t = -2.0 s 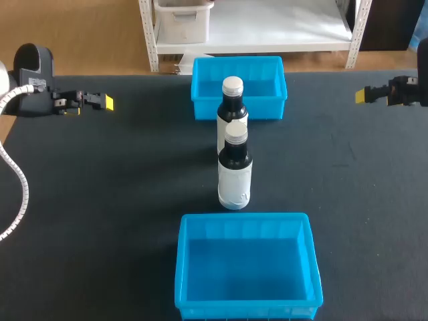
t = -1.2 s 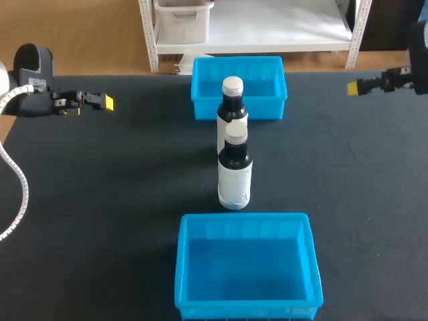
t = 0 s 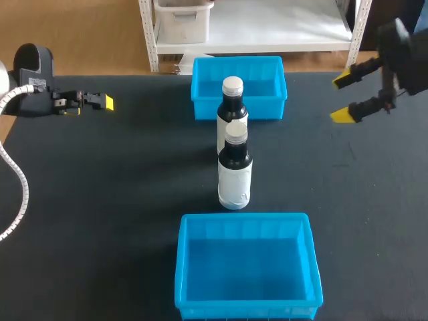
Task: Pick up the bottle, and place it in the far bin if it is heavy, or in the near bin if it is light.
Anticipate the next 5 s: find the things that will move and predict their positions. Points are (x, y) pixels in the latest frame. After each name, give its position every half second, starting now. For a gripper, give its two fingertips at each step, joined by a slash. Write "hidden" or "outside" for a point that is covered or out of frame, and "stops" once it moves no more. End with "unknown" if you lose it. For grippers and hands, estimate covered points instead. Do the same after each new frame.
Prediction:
dark bottle with white label and cap: (235, 168) (235, 168) (235, 168) (235, 168) (235, 168) (235, 168) (235, 168) (235, 168) (240, 164) (250, 153) (275, 145)
robot's right gripper: (334, 117)/(336, 86) (285, 141)/(286, 106) (254, 157)/(253, 124) (239, 165)/(238, 133) (232, 166)/(230, 134) (229, 167)/(227, 135) (227, 164)/(226, 140) (227, 158)/(227, 142) (228, 157)/(227, 143) (238, 144)/(238, 129) (266, 133)/(267, 118)

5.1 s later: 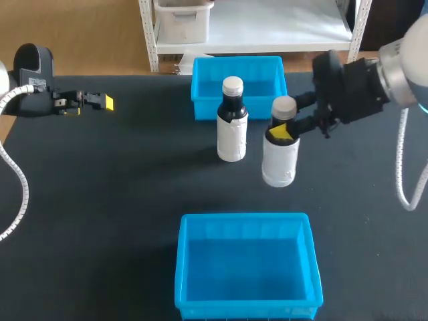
dark bottle with white label and cap: (281, 143) (303, 133) (302, 138) (260, 168) (224, 192) (218, 211) (216, 221) stops
robot's right gripper: (272, 132)/(274, 117) (295, 121)/(297, 105) (299, 120)/(301, 102) (249, 158)/(248, 137) (213, 185)/(210, 164) (211, 204)/(207, 184) (209, 215)/(203, 195) (206, 216)/(200, 198) (209, 227)/(196, 192) (240, 210)/(229, 173) (286, 170)/(284, 135)

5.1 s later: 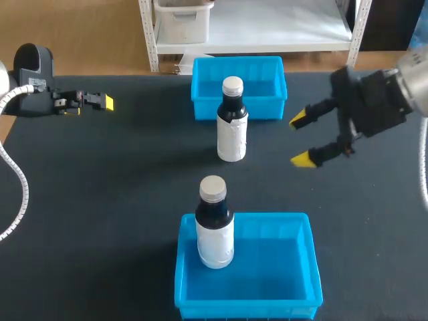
dark bottle with white label and cap: (232, 121) (232, 121) (232, 121) (232, 121) (232, 121) (232, 121) (242, 115) (270, 111) (305, 112) (313, 123) (304, 141)
robot's right gripper: (294, 161)/(292, 127) (285, 125)/(287, 94) (249, 115)/(251, 88) (232, 115)/(233, 89) (226, 113)/(227, 89) (226, 107)/(226, 95) (232, 100)/(232, 88) (262, 93)/(263, 80) (301, 97)/(304, 83) (324, 96)/(327, 80) (318, 113)/(318, 94)

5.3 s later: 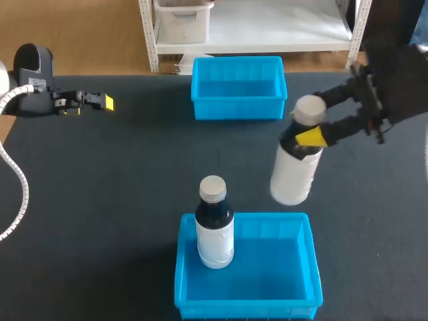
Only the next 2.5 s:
dark bottle with white label and cap: (299, 152) (277, 175) (273, 198) (274, 219) (273, 224) (272, 224)
robot's right gripper: (298, 138)/(293, 118) (272, 164)/(262, 145) (271, 187)/(261, 167) (273, 212)/(262, 192) (268, 220)/(256, 201) (267, 219)/(256, 201)

